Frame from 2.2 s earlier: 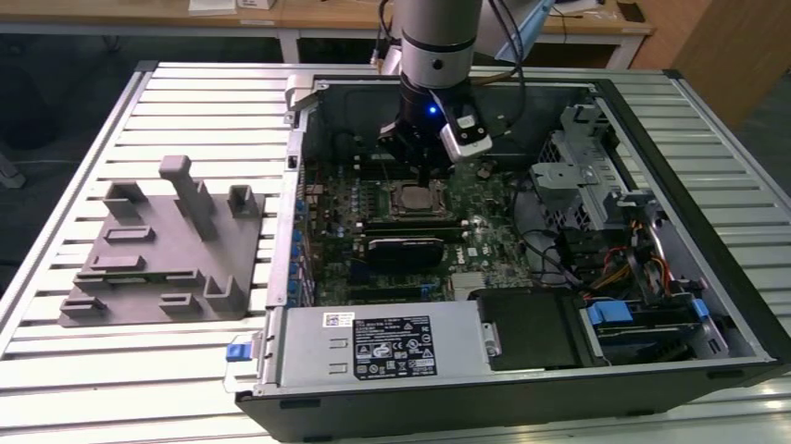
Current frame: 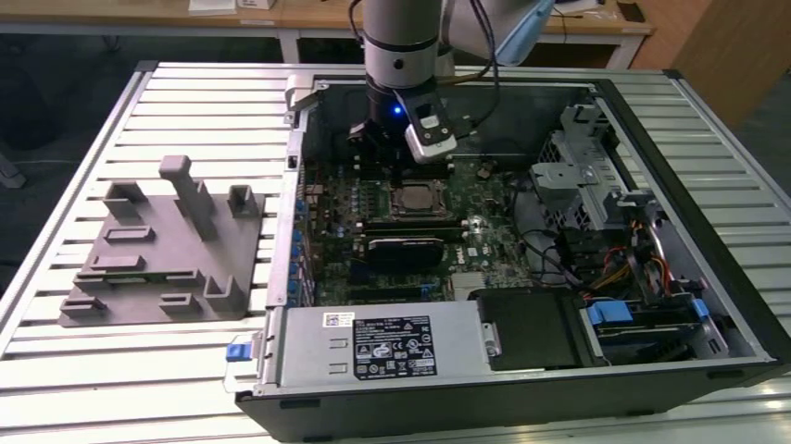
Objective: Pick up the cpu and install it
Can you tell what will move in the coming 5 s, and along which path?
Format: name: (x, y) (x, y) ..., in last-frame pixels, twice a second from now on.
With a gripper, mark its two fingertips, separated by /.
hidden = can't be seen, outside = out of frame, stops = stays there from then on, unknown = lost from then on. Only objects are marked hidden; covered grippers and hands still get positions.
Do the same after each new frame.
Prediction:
metal CPU socket lever: (372, 171) (372, 171) (372, 171) (373, 171) (374, 170) (374, 169) (378, 168) (381, 167) (384, 167) (392, 165) (404, 170)
gripper: (399, 190)/(398, 189) (389, 190)/(388, 190) (380, 189)/(379, 189) (374, 185)/(374, 185) (373, 178)/(373, 178) (373, 172)/(373, 172) (373, 168)/(373, 168) (373, 167)/(373, 167) (377, 167)/(376, 167) (387, 166)/(387, 166) (398, 166)/(397, 166)

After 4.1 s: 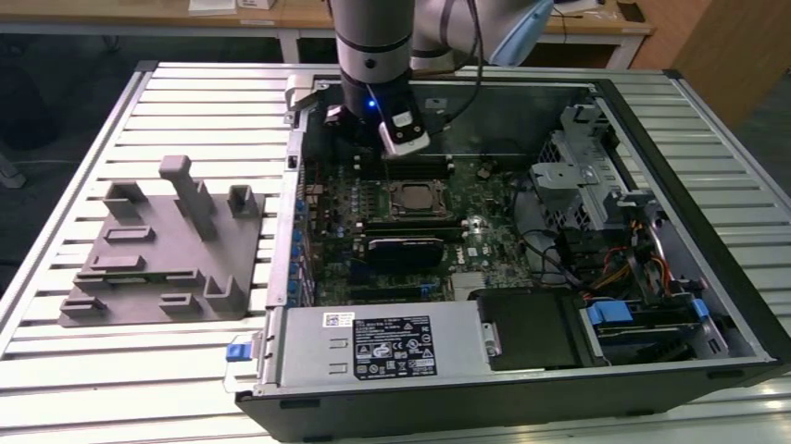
metal CPU socket lever: (384, 166) (394, 166) (407, 171) stops
gripper: (378, 167)/(378, 167) (390, 166)/(389, 166) (399, 166)/(398, 166) (400, 167)/(399, 167) (401, 167)/(401, 167) (407, 168)/(406, 168) (411, 169)/(410, 169) (412, 171)/(412, 171) (415, 172)/(414, 172) stops

